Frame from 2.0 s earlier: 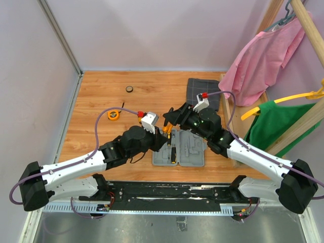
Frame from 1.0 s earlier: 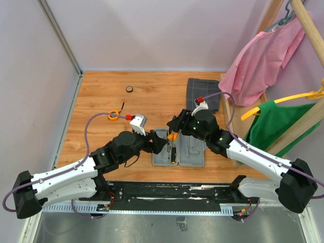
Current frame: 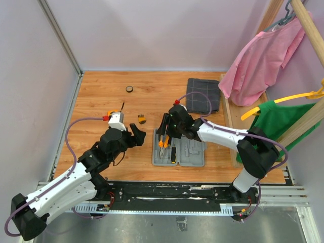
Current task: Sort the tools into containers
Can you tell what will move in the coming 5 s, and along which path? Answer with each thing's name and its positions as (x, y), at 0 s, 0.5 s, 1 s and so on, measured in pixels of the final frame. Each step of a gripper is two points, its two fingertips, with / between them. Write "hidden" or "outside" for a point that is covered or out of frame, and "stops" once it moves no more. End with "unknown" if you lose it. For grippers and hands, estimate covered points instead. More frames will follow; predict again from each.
robot's left gripper: (131, 133)/(145, 132) (131, 135)/(145, 134) (132, 135)/(145, 134) (131, 135)/(144, 133) (131, 135)/(144, 133) (133, 136)/(146, 135) (134, 138)/(147, 136) (134, 138)/(147, 137) (135, 140)/(147, 139) stops
robot's right gripper: (158, 133)/(167, 135) (156, 133)/(165, 135) (156, 134)/(165, 135) (156, 134)/(166, 135) (155, 133)/(166, 135) (157, 126)/(169, 127) (164, 128)/(180, 128) (171, 128)/(189, 125) (169, 133)/(178, 131) (163, 132)/(170, 131) (161, 131)/(165, 131)

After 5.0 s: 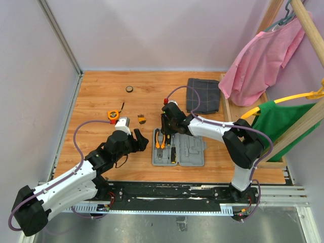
robot's left gripper: (136, 140)/(148, 140) (136, 141)/(148, 140) (143, 138)/(152, 137) (151, 134)/(155, 134) (153, 136)/(156, 136) (154, 135)/(157, 136) (156, 135)/(158, 135) (158, 134)/(158, 134) (158, 134)/(158, 134) stops
robot's right gripper: (162, 131)/(165, 131) (163, 133)/(165, 132) (162, 133)/(166, 132) (165, 132)/(168, 131) (164, 136)/(167, 135) (164, 141)/(167, 140) (165, 140)/(166, 140) (165, 140)/(165, 140) (165, 141)/(165, 141) (163, 141)/(163, 141) (162, 141)/(162, 141)

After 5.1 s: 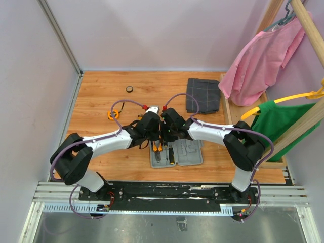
robot's left gripper: (158, 134)/(159, 134) (152, 134)/(155, 134) (151, 139)/(154, 140) (152, 140)/(154, 140) (153, 141)/(154, 141) (153, 140)/(154, 140) (154, 136)/(155, 136) (152, 137)/(154, 137) (137, 132)/(145, 132) (130, 134)/(138, 133) (120, 126)/(128, 124)
robot's right gripper: (162, 141)/(162, 141) (162, 141)/(162, 141) (162, 141)/(162, 141) (162, 141)/(162, 141) (162, 140)/(163, 140) (163, 139)/(163, 139) (163, 136)/(163, 136) (163, 137)/(165, 137) (181, 138)/(190, 137) (176, 145)/(183, 145) (171, 145)/(177, 145)

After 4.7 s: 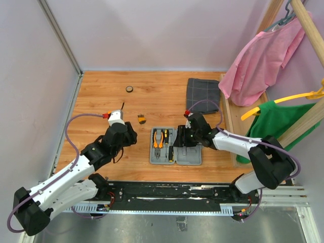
robot's left gripper: (128, 134)/(136, 133) (115, 119)/(124, 116) (110, 118)/(122, 114) (106, 115)/(120, 109) (105, 116)/(118, 111) (107, 117)/(119, 113) (107, 118)/(119, 114) (110, 117)/(119, 113) (128, 116)/(139, 114) (133, 128)/(143, 127) (128, 150)/(138, 145)
robot's right gripper: (174, 145)/(181, 144) (169, 145)/(175, 145) (176, 139)/(185, 138) (184, 144)/(196, 141) (185, 150)/(196, 147) (185, 151)/(196, 148) (185, 152)/(195, 149) (185, 152)/(196, 150) (188, 149)/(199, 146) (191, 146)/(203, 145) (190, 148)/(202, 148)

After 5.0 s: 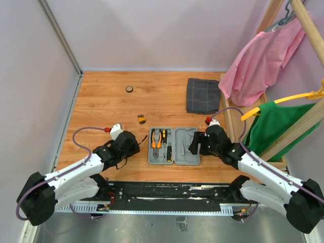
robot's left gripper: (128, 151)/(138, 146) (126, 154)/(136, 148) (126, 154)/(136, 149) (125, 149)/(139, 142) (122, 137)/(137, 131) (124, 150)/(139, 145) (126, 151)/(140, 147) (130, 150)/(141, 148) (129, 150)/(142, 149) (128, 138)/(143, 135) (105, 121)/(120, 114)
robot's right gripper: (190, 148)/(202, 148) (190, 148)/(202, 148) (190, 148)/(202, 148) (192, 149)/(206, 148) (194, 147)/(208, 146) (194, 147)/(209, 146) (194, 148)/(208, 147) (194, 148)/(208, 147) (194, 148)/(208, 147) (186, 146)/(201, 142) (160, 143)/(170, 131)

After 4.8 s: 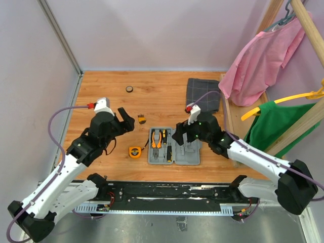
orange tape measure: (135, 152) (135, 152) (135, 152) (135, 152) hidden (138, 153) (143, 150) (160, 147) (174, 151) (181, 155) (187, 155)
robot's left gripper: (118, 124)/(133, 119) (100, 122)/(116, 116) (94, 125)/(110, 118) (92, 125)/(108, 118) (92, 125)/(108, 118) (92, 125)/(108, 118) (91, 125)/(108, 118) (93, 125)/(109, 118) (95, 125)/(112, 118) stops
robot's right gripper: (172, 137)/(184, 129) (146, 148)/(150, 133) (137, 159)/(135, 143) (136, 160)/(134, 145) (135, 159)/(132, 146) (136, 158)/(134, 148) (141, 156)/(139, 145) (161, 152)/(160, 142) (176, 157)/(175, 146) (183, 160)/(182, 150) (188, 160)/(187, 150)

